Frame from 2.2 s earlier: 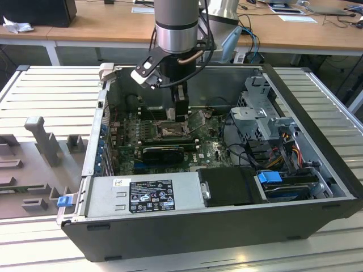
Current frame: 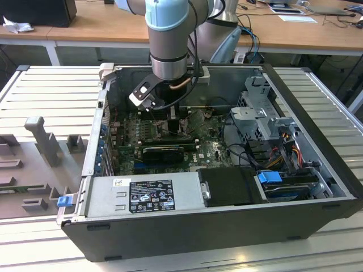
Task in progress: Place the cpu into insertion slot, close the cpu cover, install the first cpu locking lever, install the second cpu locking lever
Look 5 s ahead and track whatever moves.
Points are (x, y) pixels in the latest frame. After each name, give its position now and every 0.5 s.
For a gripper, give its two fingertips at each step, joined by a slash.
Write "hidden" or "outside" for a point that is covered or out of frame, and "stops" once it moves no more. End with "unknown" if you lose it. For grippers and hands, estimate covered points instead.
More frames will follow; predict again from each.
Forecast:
gripper: (173, 135)/(172, 124) (173, 135)/(172, 124) (173, 135)/(172, 122) (173, 133)/(172, 122) (173, 128)/(173, 126) (173, 125)/(173, 125) (174, 123)/(173, 123) (176, 122)/(176, 122) (177, 121)/(177, 121) (180, 119)/(180, 119) (186, 117)/(186, 117)

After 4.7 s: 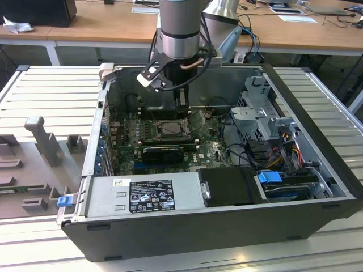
metal CPU socket cover: (195, 121) (195, 121) (195, 121) (195, 121) (195, 121) (194, 121) (194, 120) (193, 120) (191, 120) (186, 122) (181, 124)
gripper: (180, 118)/(180, 117) (187, 116)/(187, 115) (193, 115)/(193, 115) (199, 115)/(199, 115) (205, 115)/(205, 115) (211, 115)/(211, 115) (212, 117)/(212, 117) (209, 118)/(209, 118) (198, 119)/(198, 118) (186, 120)/(186, 119) (183, 123)/(183, 123)

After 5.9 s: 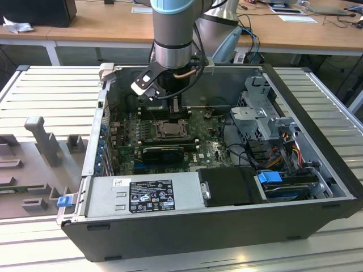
gripper: (173, 123)/(173, 123) (173, 122)/(173, 121) (173, 120)/(173, 120) (173, 118)/(173, 118) (173, 118)/(173, 118) (173, 117)/(173, 117) (173, 116)/(173, 116) (173, 115)/(173, 115) (173, 115)/(173, 114) stops

